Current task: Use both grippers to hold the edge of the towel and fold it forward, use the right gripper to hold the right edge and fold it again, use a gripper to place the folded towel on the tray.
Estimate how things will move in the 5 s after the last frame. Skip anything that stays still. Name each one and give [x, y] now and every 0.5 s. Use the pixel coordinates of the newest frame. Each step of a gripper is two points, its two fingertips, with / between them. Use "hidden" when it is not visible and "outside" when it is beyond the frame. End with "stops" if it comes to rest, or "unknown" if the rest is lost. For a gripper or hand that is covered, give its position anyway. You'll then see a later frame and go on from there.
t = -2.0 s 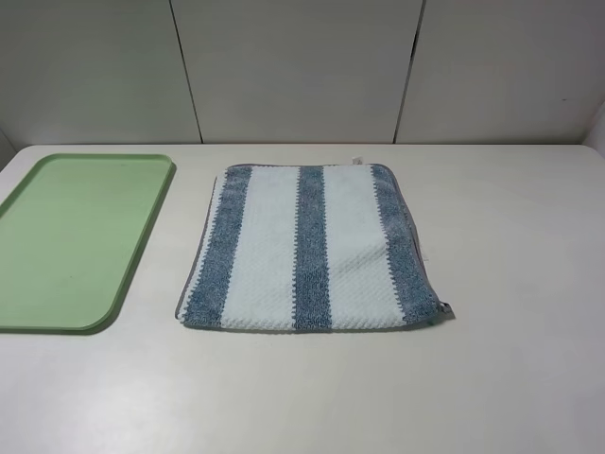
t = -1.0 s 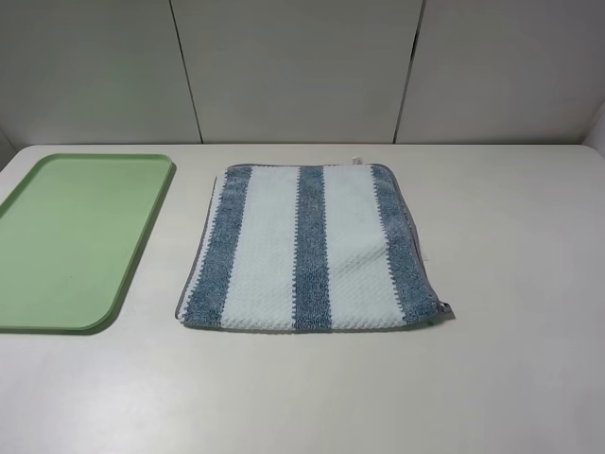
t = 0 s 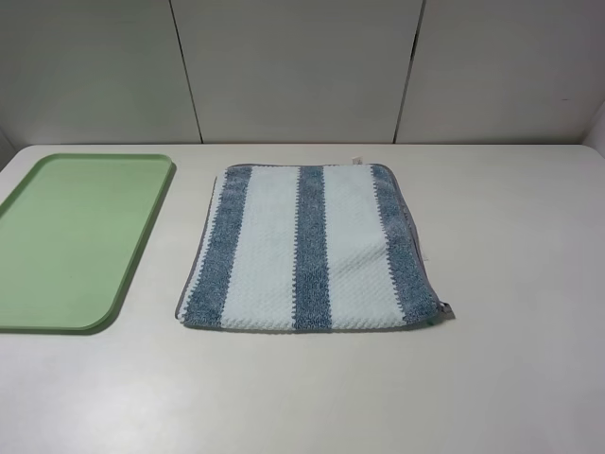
left gripper: outside outside [57, 214]/[9, 111] [64, 286]/[29, 177] [85, 357]/[70, 246] [115, 356]/[114, 250] [133, 356]/[139, 255] [140, 357]/[147, 257] [149, 351]/[156, 256] [163, 341]/[173, 251] [176, 351]/[187, 267]
right gripper: outside [558, 119]/[601, 80] [487, 161]/[526, 116] [401, 236]/[426, 173] [360, 287]/[372, 208] [369, 309]/[372, 227] [395, 337]/[383, 253] [403, 348]/[389, 270] [417, 344]/[404, 274] [417, 352]/[404, 283] [417, 355]/[404, 286]

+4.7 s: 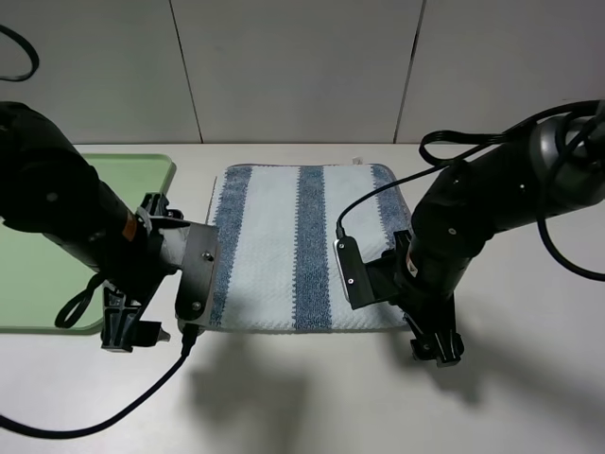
blue and white striped towel: [309, 248] [309, 248] [309, 248] [309, 250] [310, 257] [310, 257] [309, 256] [305, 256] [304, 266] [304, 280] [304, 294]
left gripper: [168, 337]/[180, 250] [183, 348]/[193, 268] [199, 344]/[208, 273] [200, 345]/[209, 287] [207, 321]/[209, 312] [210, 311]/[212, 303] [205, 306]/[207, 299] [195, 301]/[196, 293] [181, 314]/[184, 306] [168, 335]/[171, 326] [155, 356]/[158, 346]
right gripper: [417, 355]/[404, 286] [417, 355]/[404, 286] [417, 355]/[404, 286] [415, 351]/[404, 293] [405, 330]/[402, 317] [397, 316]/[395, 308] [401, 314]/[399, 305] [405, 310]/[403, 301] [417, 316]/[416, 307] [433, 328]/[431, 318] [448, 339]/[447, 328]

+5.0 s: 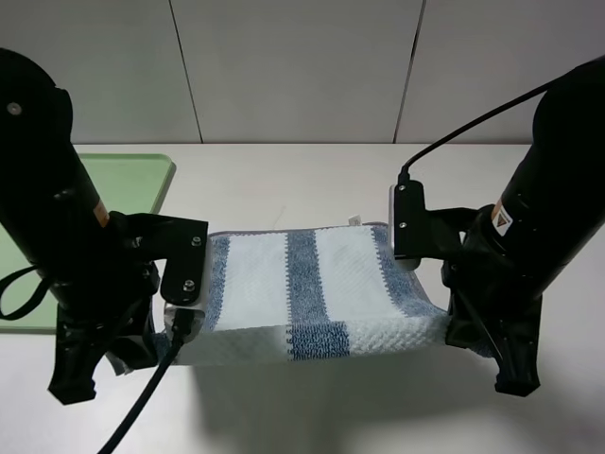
blue and white striped towel: [304, 295] [305, 296] [306, 296] [306, 296] [301, 290] [294, 282] stops
left gripper: [154, 358]/[157, 347] [161, 337]/[164, 328] [168, 317]/[170, 308] [174, 297]/[177, 289] [175, 272]/[178, 264] [176, 243]/[179, 235] [182, 237]/[185, 229] [184, 244]/[187, 236] [190, 254]/[190, 221] [198, 265]/[192, 205] [192, 259]/[176, 195]
right gripper: [449, 340]/[448, 329] [443, 316]/[442, 306] [437, 292]/[436, 283] [428, 268]/[427, 260] [408, 253]/[407, 244] [394, 253]/[393, 245] [393, 249]/[392, 241] [395, 251]/[395, 225] [401, 263]/[401, 206] [400, 262]/[401, 203] [396, 261]/[417, 209]

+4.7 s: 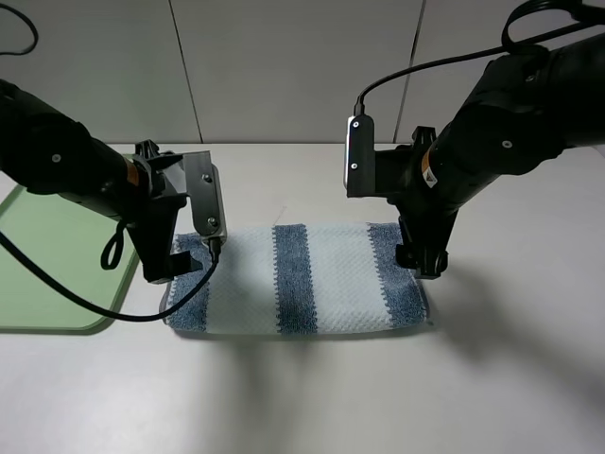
left gripper: [199, 266]/[192, 204] [185, 252]/[161, 188] [132, 225]/[75, 167] outside outside outside outside outside outside outside outside
right gripper: [399, 262]/[401, 202] [393, 262]/[430, 215] [383, 288]/[444, 240] [367, 294]/[444, 252] [360, 293]/[436, 259] [359, 294]/[430, 264] [357, 292]/[428, 266] [351, 281]/[424, 257] [351, 281]/[423, 255] [361, 268]/[432, 254] [369, 266]/[436, 257]

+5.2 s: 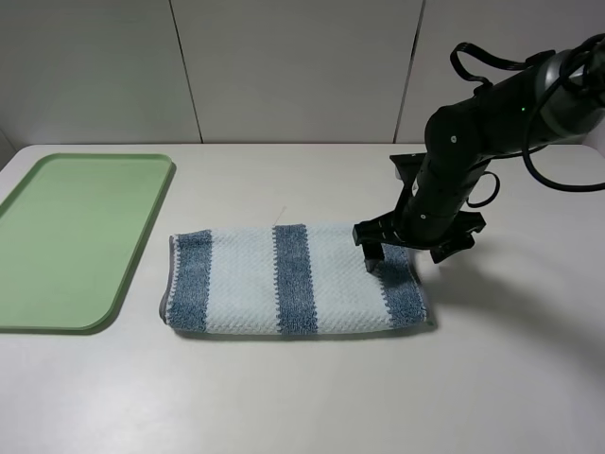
blue and white striped towel: [296, 281] [296, 281] [297, 282] [299, 282] [312, 280] [341, 277] [380, 271] [419, 265] [443, 254] [453, 251] [442, 262]
right gripper: [371, 270]/[437, 261] [374, 282]/[437, 273] [374, 285]/[423, 278] [378, 282]/[404, 280] [392, 274]/[400, 274] [421, 260]/[429, 259] [458, 243]/[465, 241] [494, 226]/[501, 224] [515, 205]/[522, 204] [517, 199]/[524, 198] [490, 215]/[497, 214]

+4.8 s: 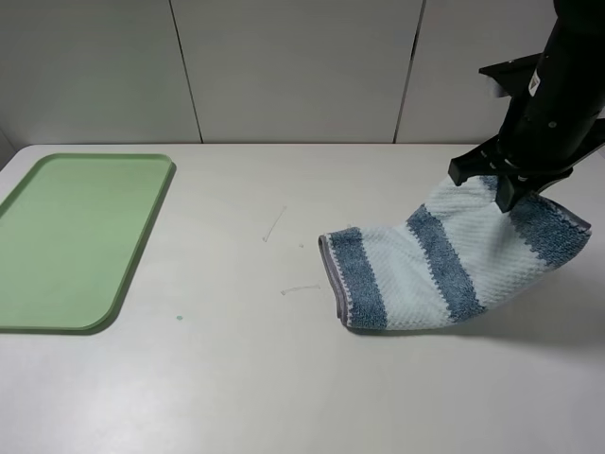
blue and white striped towel: [448, 259] [433, 265] [418, 272] [405, 274] [397, 273] stops
right gripper: [502, 210]/[509, 209] [473, 223]/[480, 222] [444, 236]/[451, 235] [421, 243]/[428, 242] [405, 242]/[412, 241] [379, 242]/[420, 233] [366, 237]/[439, 220] [402, 204]/[480, 181] [477, 225]/[554, 201] [531, 252]/[603, 227] outside

